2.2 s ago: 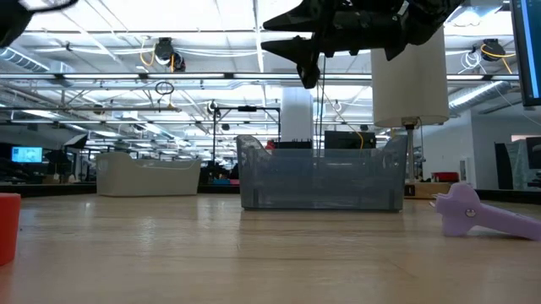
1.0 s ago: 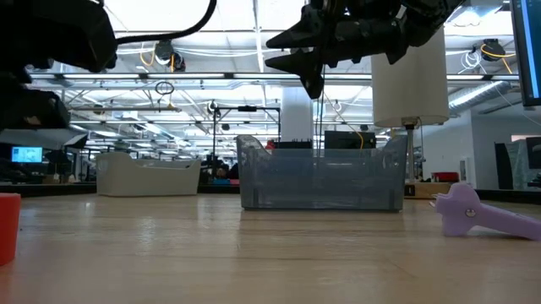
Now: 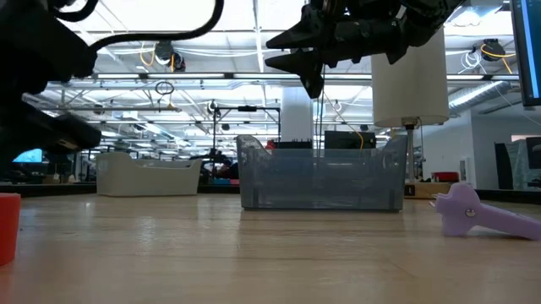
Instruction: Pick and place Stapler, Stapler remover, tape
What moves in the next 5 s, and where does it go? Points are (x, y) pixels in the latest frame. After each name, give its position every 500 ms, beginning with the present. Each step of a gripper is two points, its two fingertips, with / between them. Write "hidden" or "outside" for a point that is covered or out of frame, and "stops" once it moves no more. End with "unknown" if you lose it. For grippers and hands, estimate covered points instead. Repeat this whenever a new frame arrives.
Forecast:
robot's left gripper: outside (12, 216)/outside outside (124, 130)/(119, 130) outside outside outside outside outside outside outside

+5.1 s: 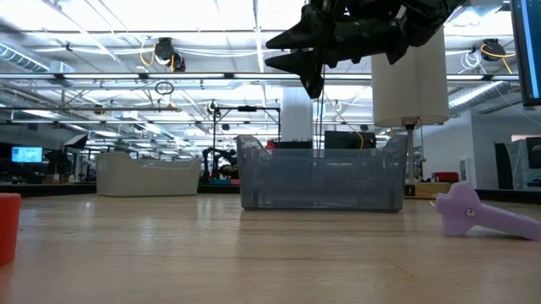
red tape roll: (7, 228) (7, 228) (7, 228) (7, 228) (7, 228) (7, 228) (11, 215) (25, 187) (29, 35) hidden hidden
robot's left gripper: outside outside outside (114, 21)/outside (32, 98)/outside (2, 196)/outside (5, 244)/outside (2, 221)/outside (24, 71)/(24, 67) outside outside
robot's right gripper: (266, 48)/(266, 63) (267, 46)/(266, 61) (270, 45)/(268, 61) (270, 46)/(269, 62) (275, 59)/(274, 75) (277, 63)/(276, 78) (278, 65)/(277, 81) (278, 66)/(277, 81) (278, 69)/(277, 83) stops

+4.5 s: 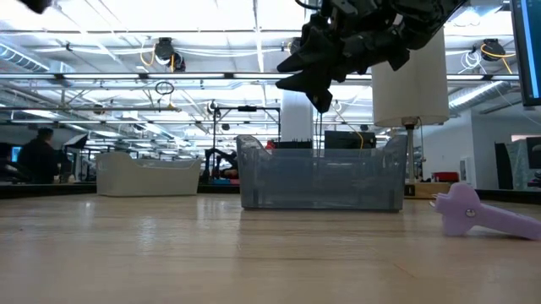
robot's left gripper: outside outside outside outside outside outside outside (174, 33)/(174, 9) (166, 43)/(165, 21) (144, 52)/(143, 32) (139, 55)/(137, 36)
robot's right gripper: (278, 71)/(277, 85) (277, 73)/(277, 86) (277, 72)/(277, 86) (277, 72)/(277, 86) (277, 72)/(277, 86) (277, 72)/(277, 86) (293, 50)/(289, 69) outside/(398, 22) outside/(437, 23) (523, 3)/(516, 31) outside

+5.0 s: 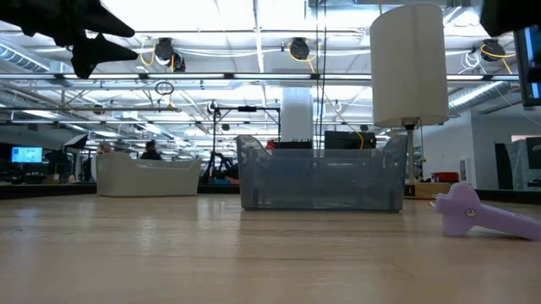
robot's right gripper: outside outside outside outside outside outside outside outside outside outside (513, 86)/(516, 93)

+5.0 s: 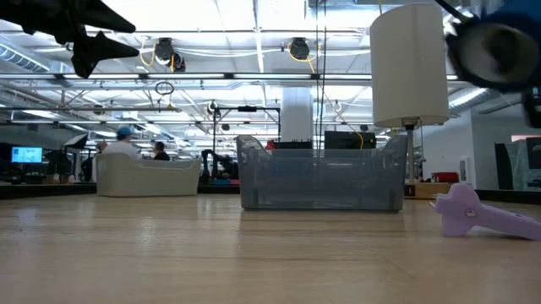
dark blue tape roll: (499, 50) hidden hidden hidden (223, 19) (223, 22) (222, 27) (221, 31) (221, 35) (212, 41) (166, 55)
robot's left gripper: (140, 52)/(138, 32) (140, 52)/(139, 30) (144, 44)/(142, 20) (168, 35)/(166, 11) (189, 18)/outside (203, 20)/(200, 8) (217, 27)/(216, 24) (220, 26)/(219, 24) (225, 24)/(225, 23) (220, 37)/(220, 37) (173, 64)/(173, 63)
robot's right gripper: (513, 86)/(516, 93) (359, 19)/(359, 25) outside outside (225, 24)/(226, 29) (216, 38)/(217, 42) (216, 38)/(217, 43) (217, 47)/(218, 51) (218, 47)/(219, 52) (217, 42)/(220, 62) (218, 39)/(222, 68)

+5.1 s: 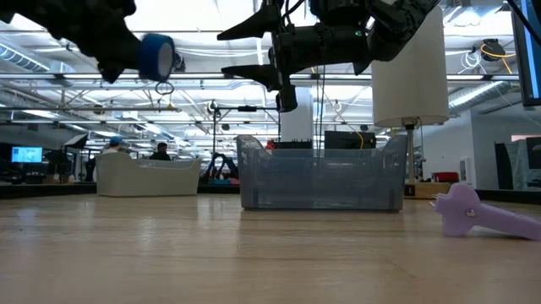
dark blue tape roll: (157, 57) (22, 18) hidden hidden hidden hidden hidden hidden hidden hidden hidden
robot's left gripper: (162, 64)/(162, 63) (29, 43)/(28, 40) outside outside outside outside outside outside (31, 57)/(30, 43) (92, 53)/(92, 52) (123, 65)/(123, 65)
robot's right gripper: (219, 40)/(222, 69) (222, 38)/(225, 68) (223, 39)/(226, 69) (223, 39)/(226, 69) (223, 39)/(226, 69) (223, 39)/(226, 68) (223, 39)/(226, 68) (224, 37)/(226, 67) (228, 1)/(227, 35) (301, 11)/(305, 45) (415, 47)/(421, 74)

